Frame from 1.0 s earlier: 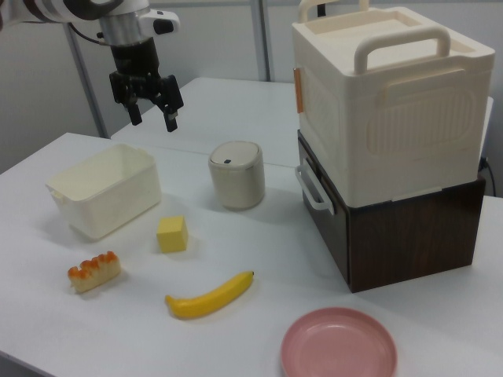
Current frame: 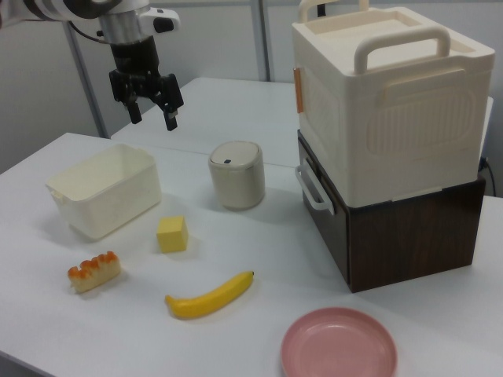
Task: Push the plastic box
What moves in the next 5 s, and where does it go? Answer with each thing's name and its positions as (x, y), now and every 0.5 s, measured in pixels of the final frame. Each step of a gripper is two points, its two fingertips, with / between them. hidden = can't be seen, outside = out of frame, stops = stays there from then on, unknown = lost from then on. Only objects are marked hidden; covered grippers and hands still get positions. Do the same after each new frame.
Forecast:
black robot gripper: (137, 122)/(172, 129) (141, 127)/(177, 134) (143, 133)/(181, 139) (138, 139)/(176, 146) (130, 146)/(169, 152) (113, 152)/(152, 156) (113, 173)/(154, 168) (112, 192)/(154, 181) (100, 203)/(140, 191) (92, 208)/(130, 197) (118, 173)/(154, 171)

